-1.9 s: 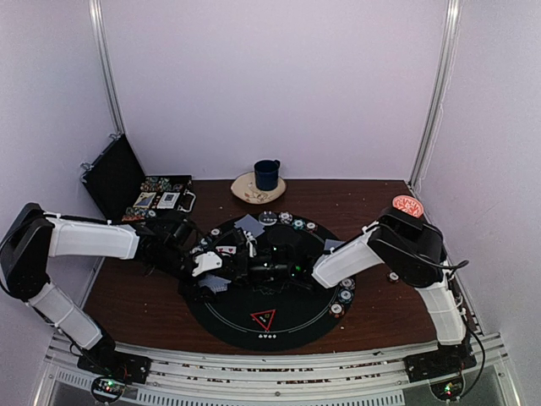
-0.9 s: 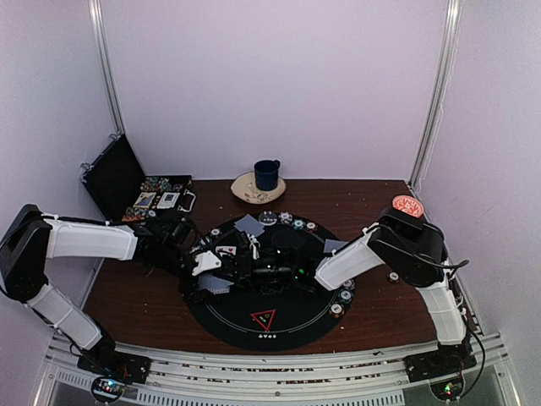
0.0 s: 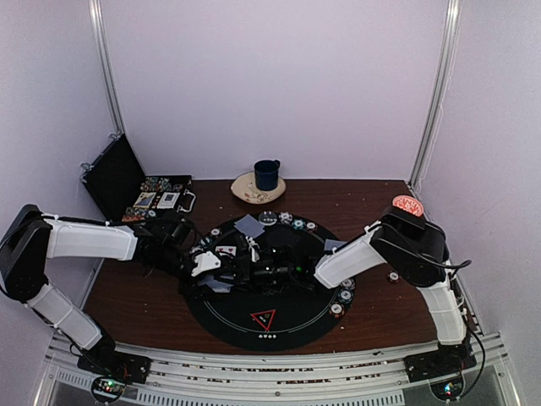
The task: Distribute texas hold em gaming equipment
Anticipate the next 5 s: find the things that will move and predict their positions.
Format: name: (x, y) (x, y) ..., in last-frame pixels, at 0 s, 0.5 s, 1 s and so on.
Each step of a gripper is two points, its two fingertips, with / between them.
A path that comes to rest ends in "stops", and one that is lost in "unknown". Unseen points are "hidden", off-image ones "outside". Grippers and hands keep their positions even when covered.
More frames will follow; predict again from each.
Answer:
deck of blue-backed cards: (215, 282) (216, 282) (217, 282) (217, 282) (217, 282) (217, 282) (217, 280) (212, 269) (204, 253) (201, 248) (201, 247)
black-suit playing card: (216, 281) (217, 281) (219, 280) (219, 280) (219, 280) (230, 279) (258, 256) (257, 243) (246, 235) (248, 250) (249, 257)
red diamond playing card: hidden hidden hidden hidden hidden (217, 280) (217, 279) (212, 267) (204, 252) (201, 246) (201, 245)
left gripper: (214, 294)/(220, 272) (214, 294)/(220, 272) (216, 293)/(220, 271) (216, 293)/(220, 271) (216, 293)/(220, 271) (216, 293)/(220, 271) (215, 292)/(221, 270) (209, 281)/(216, 258) (202, 267)/(209, 243) (199, 261)/(206, 238) (199, 261)/(206, 238)
right gripper: (216, 277)/(220, 284) (220, 276)/(222, 282) (226, 274)/(228, 280) (231, 272)/(232, 278) (230, 274)/(231, 281) (242, 273)/(243, 277) (269, 252)/(270, 256) (262, 242)/(264, 246) (243, 238)/(246, 241) (237, 251)/(240, 254) (236, 259)/(239, 262)

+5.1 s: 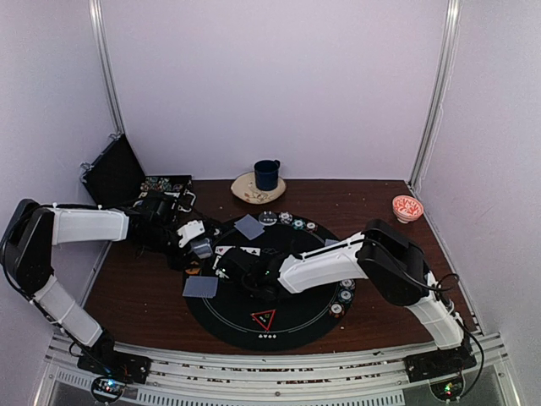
deck of blue-backed cards: (201, 247) (201, 247) (201, 247) (203, 248) (205, 249) (207, 254) (208, 263) (208, 266) (210, 270) stops
red diamond playing card: (201, 245) (201, 245) (201, 245) (203, 246) (205, 248) (207, 252) (208, 261) (208, 265) (210, 268) stops
left gripper: (200, 261)/(206, 238) (200, 261)/(206, 238) (200, 261)/(206, 238) (201, 261)/(208, 239) (203, 262)/(210, 240) (206, 266)/(212, 244) (209, 275)/(213, 253) (210, 279)/(213, 256) (212, 283)/(215, 259) stops
right gripper: (236, 260)/(239, 263) (235, 260)/(241, 264) (235, 259)/(245, 267) (240, 253)/(249, 264) (246, 244)/(253, 259) (241, 241)/(246, 258) (215, 245)/(220, 264) (213, 245)/(218, 264) (216, 242)/(221, 261) (210, 248)/(215, 266) (208, 255)/(213, 270)

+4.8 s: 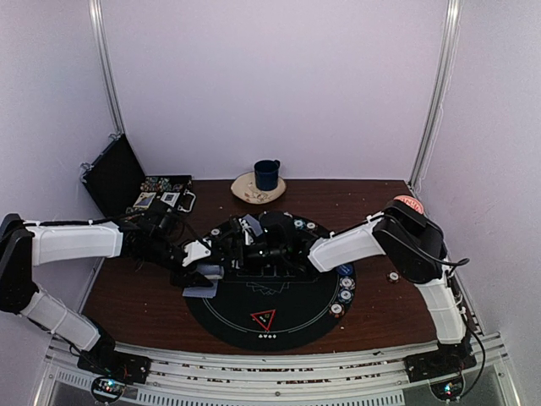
red diamond playing card: (210, 269) (209, 271) (209, 271) (210, 271) (211, 272) (214, 272) (218, 273) (249, 245) hidden hidden hidden
right gripper: (207, 250)/(212, 267) (210, 265)/(216, 276) (210, 267)/(215, 275) (213, 268)/(216, 275) (216, 269)/(218, 275) (220, 270)/(222, 275) (228, 268)/(230, 273) (257, 242)/(259, 246) (259, 220)/(261, 224) (257, 234)/(260, 237) (255, 249)/(258, 253)

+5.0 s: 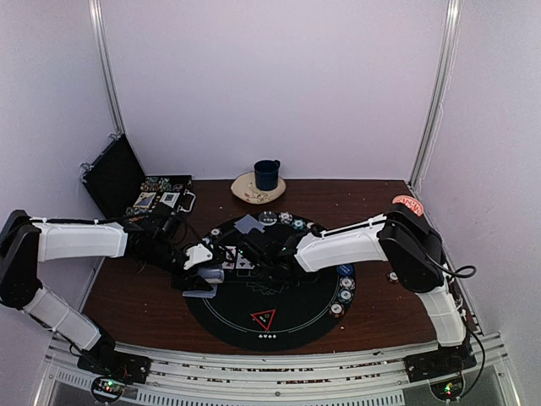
right gripper: (254, 250)/(258, 254) (257, 256)/(260, 259) (257, 257)/(260, 260) (254, 258)/(260, 262) (253, 258)/(262, 266) (254, 260)/(266, 272) (254, 272)/(268, 285) (254, 289)/(270, 302) (254, 305)/(271, 319) (253, 315)/(271, 329) (252, 320)/(268, 334)

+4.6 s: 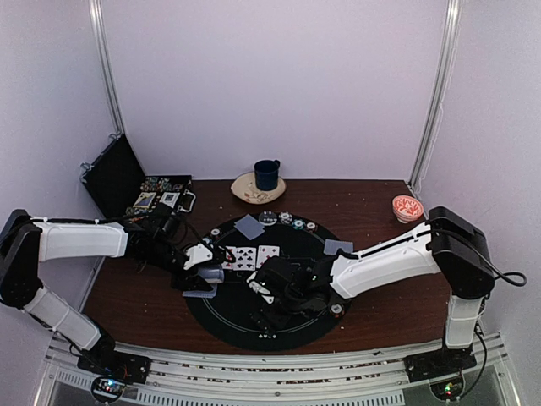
right gripper: (253, 316)/(270, 331) (252, 322)/(267, 335) (253, 326)/(266, 338) (261, 317)/(274, 330) (269, 309)/(281, 322) (288, 291)/(298, 304) (305, 276)/(313, 290) (311, 272)/(319, 286) (313, 274)/(320, 287) (312, 276)/(319, 291) (309, 273)/(317, 293)

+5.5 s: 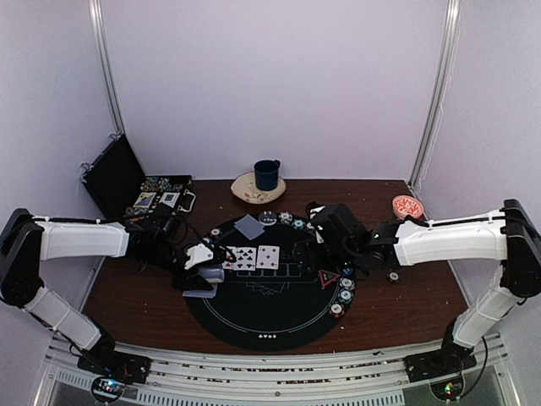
right gripper: (295, 250)/(303, 271) (241, 259)/(253, 272) (219, 253)/(225, 271) (211, 260)/(217, 274) (206, 265)/(211, 276) (206, 265)/(212, 276) (207, 265)/(213, 276) (208, 266)/(214, 276) (209, 269)/(214, 277) (217, 270)/(219, 276) (221, 269)/(224, 274)

